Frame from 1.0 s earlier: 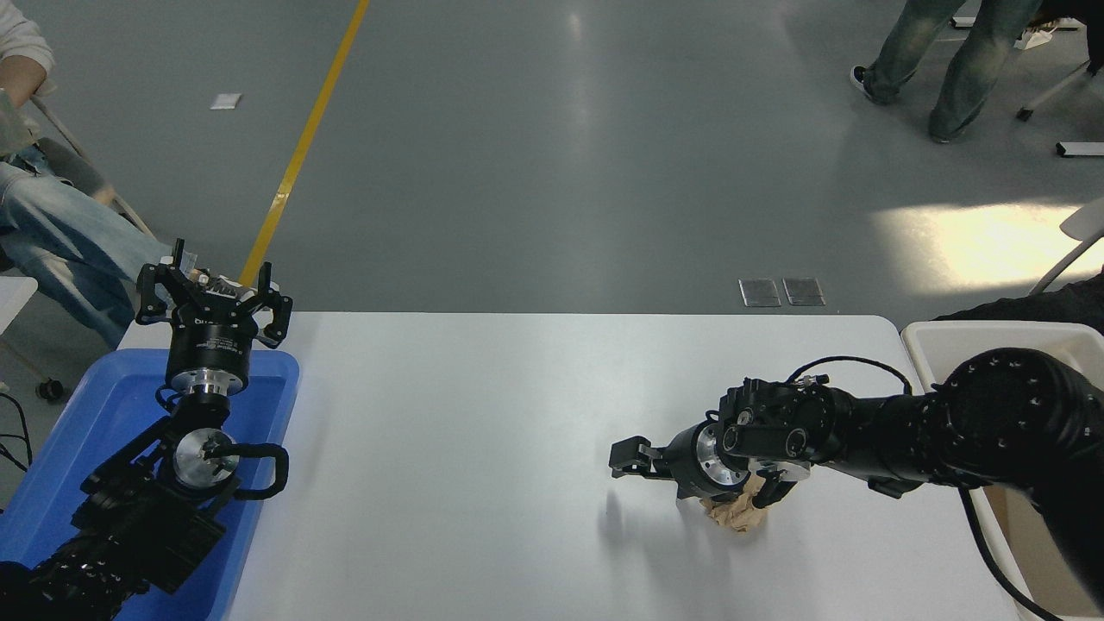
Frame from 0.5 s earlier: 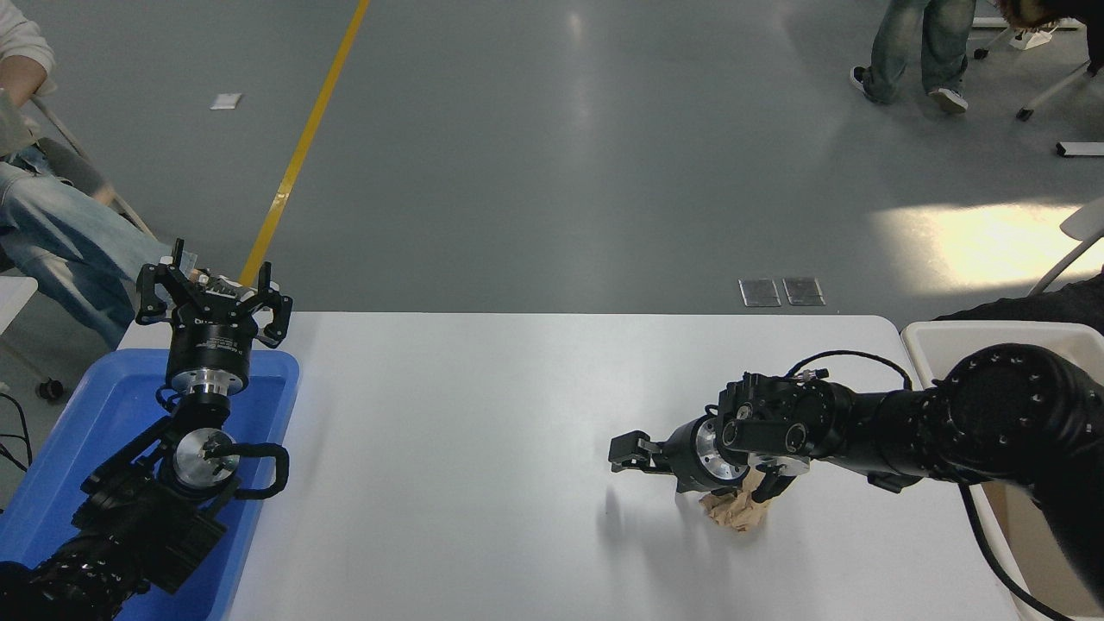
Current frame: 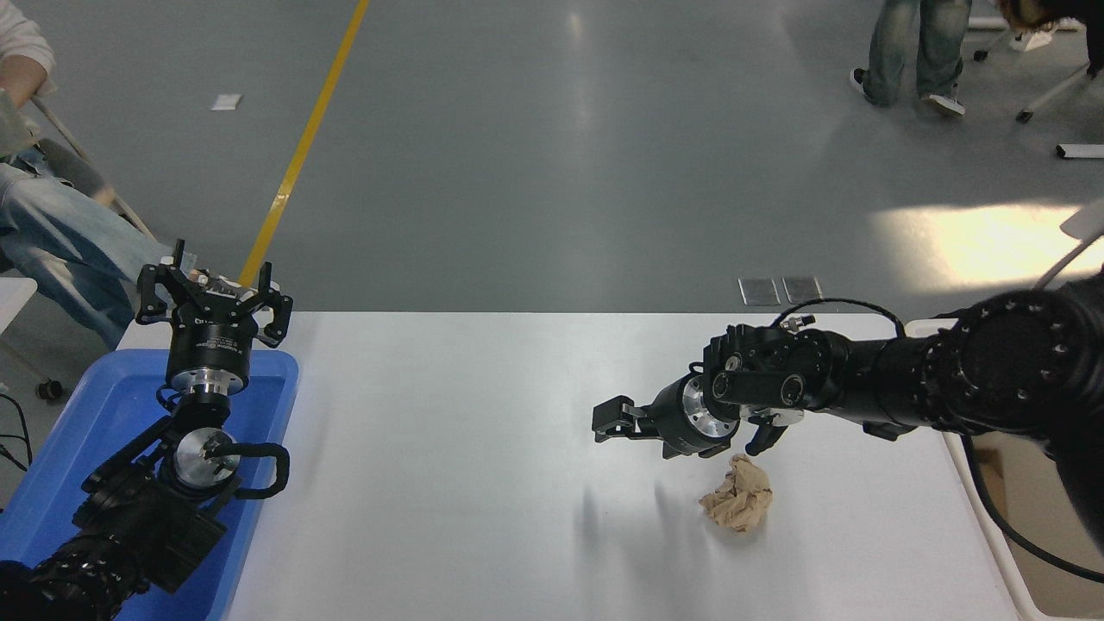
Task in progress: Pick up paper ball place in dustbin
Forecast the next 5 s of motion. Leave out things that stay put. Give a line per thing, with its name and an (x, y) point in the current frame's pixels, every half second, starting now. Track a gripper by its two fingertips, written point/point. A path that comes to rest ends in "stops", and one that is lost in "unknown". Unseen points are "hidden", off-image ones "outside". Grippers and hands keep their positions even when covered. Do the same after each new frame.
crumpled brown paper ball: (738, 497) (738, 497) (738, 497) (738, 497) (738, 497) (738, 497) (738, 497) (739, 496) (754, 468) (817, 367) (882, 305)
robot's right gripper: (603, 439)/(665, 454) (602, 388)/(677, 385) (721, 351)/(809, 335) (770, 346)/(866, 328) (796, 373)/(887, 357) (748, 429)/(825, 424) (704, 481)/(769, 474) (723, 503)/(743, 499) (750, 469)/(750, 469) (821, 352)/(821, 352) (869, 303)/(869, 303)

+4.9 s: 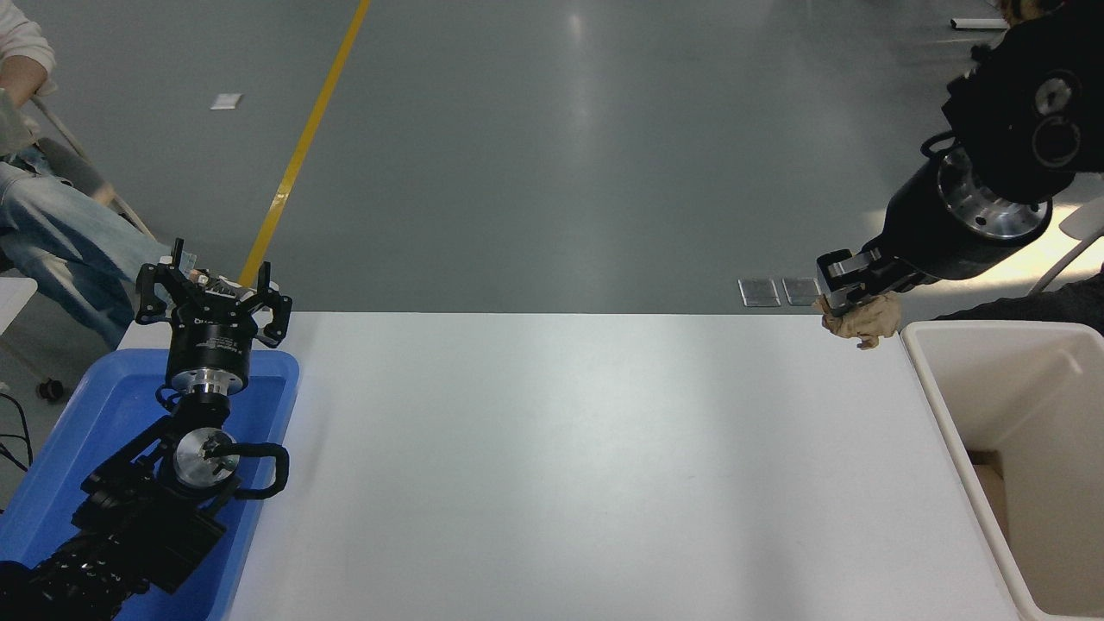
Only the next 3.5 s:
crumpled brown paper ball: (861, 310) (966, 285) hidden hidden (1070, 504) (1017, 497) hidden hidden
robot's right gripper: (857, 304)/(857, 304) (976, 278)/(976, 278) outside outside (1044, 474)/outside (1024, 465)/(1092, 518) (1046, 397)/outside (909, 340)/(983, 368)

